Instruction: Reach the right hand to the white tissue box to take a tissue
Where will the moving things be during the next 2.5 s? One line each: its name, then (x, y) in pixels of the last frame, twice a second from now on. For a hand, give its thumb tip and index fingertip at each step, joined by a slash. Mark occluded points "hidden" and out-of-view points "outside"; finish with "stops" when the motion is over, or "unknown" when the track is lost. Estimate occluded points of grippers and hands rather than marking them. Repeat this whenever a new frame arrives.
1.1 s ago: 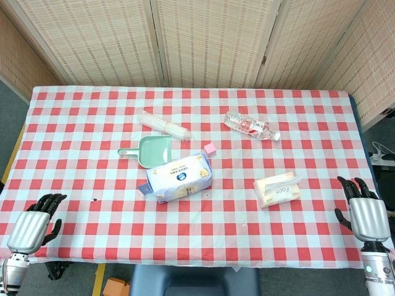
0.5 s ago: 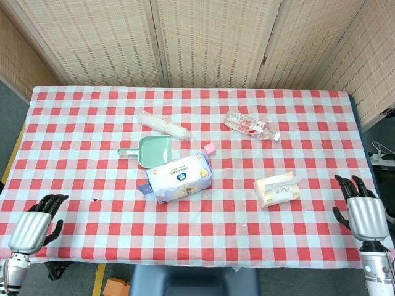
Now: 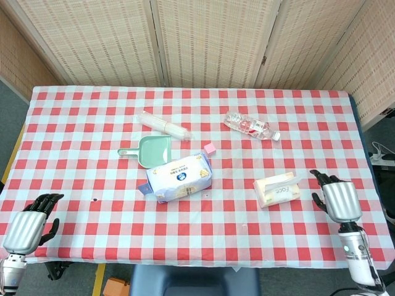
white tissue sheet: (283, 183) (283, 183) (283, 181) (286, 165) (294, 130) (301, 108)
right robot hand: (314, 194)/(310, 171) (290, 187)/(285, 166) (294, 179)/(292, 169) (300, 154)/(299, 146) (310, 121)/(311, 112) (317, 104)/(320, 95)

